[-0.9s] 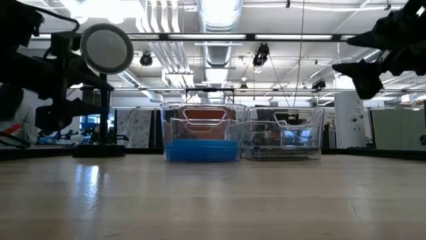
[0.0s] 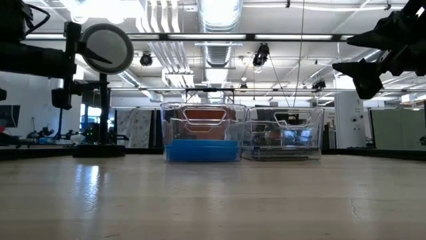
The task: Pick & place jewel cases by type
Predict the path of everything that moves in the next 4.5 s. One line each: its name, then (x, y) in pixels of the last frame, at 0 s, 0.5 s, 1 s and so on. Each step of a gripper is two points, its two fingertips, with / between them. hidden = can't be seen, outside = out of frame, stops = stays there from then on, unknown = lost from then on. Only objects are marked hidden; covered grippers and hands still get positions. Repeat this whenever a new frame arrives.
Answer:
robot's left gripper: (106, 82)/(109, 65) (106, 84)/(110, 67) (107, 53)/(96, 32) (107, 70)/(98, 48) (104, 62)/(95, 39) stops
robot's right gripper: (346, 44)/(334, 66) (346, 43)/(333, 67) (346, 44)/(334, 66) (346, 44)/(334, 66) (329, 58)/(325, 77) stops

